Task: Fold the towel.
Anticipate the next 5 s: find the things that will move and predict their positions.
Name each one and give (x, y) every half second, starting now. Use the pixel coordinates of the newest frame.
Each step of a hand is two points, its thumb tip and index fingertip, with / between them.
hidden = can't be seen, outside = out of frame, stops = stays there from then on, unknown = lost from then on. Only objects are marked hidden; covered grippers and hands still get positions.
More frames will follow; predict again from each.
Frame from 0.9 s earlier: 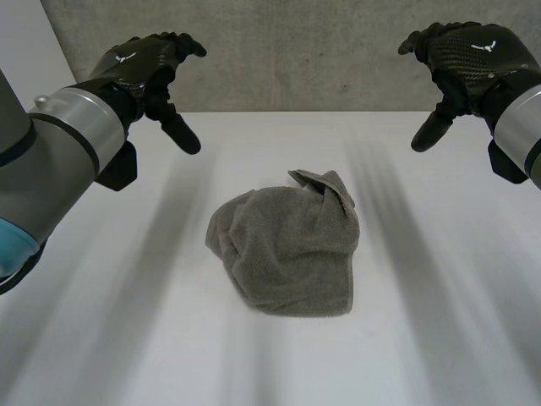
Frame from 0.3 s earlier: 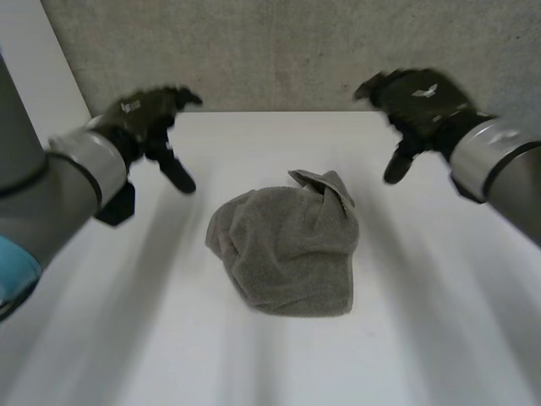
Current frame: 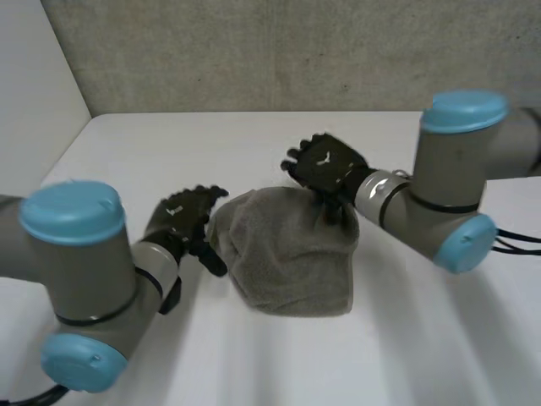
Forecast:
gray towel: (287, 247) (299, 256) (313, 315) (311, 310) (310, 305) (312, 305) (284, 129) (296, 213) (287, 192) (271, 126) (255, 60)
left hand: (221, 272)/(227, 194) (242, 256)/(251, 227) (214, 262)/(230, 234) (206, 274)/(230, 229) (199, 286)/(231, 223) (205, 303)/(236, 253) (181, 104)/(190, 68) (198, 242)/(210, 217) outside outside outside
right hand: (330, 220)/(283, 166) (365, 250)/(339, 230) (385, 376)/(314, 304) (383, 335)/(327, 278) (380, 295)/(341, 252) (389, 281)/(354, 246) (437, 115)/(416, 64) (406, 249)/(391, 225) outside outside outside

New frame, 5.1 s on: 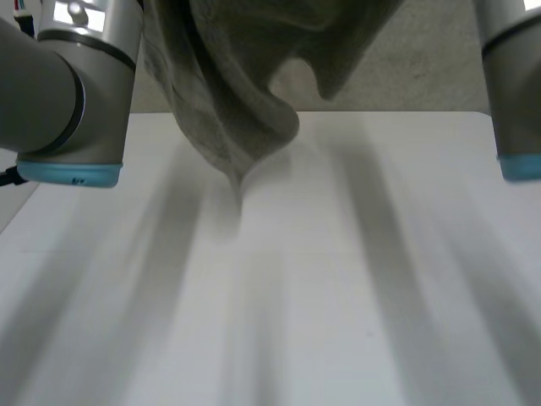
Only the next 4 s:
gray towel: (252, 47) (274, 172) (285, 225) (288, 227) stops
left hand: outside (205, 267)/(220, 228) (205, 268)/(219, 228) (202, 265)/(217, 224) (188, 251)/(205, 210) (174, 237)/(193, 196) (165, 228)/(185, 188) (174, 238)/(194, 209) (179, 244)/(200, 221)
right hand: outside (396, 277)/(369, 205) (399, 285)/(368, 213) (408, 293)/(373, 225) (427, 272)/(401, 222) (446, 250)/(429, 220) (460, 234)/(451, 219) (458, 240)/(449, 224) (456, 243)/(447, 227)

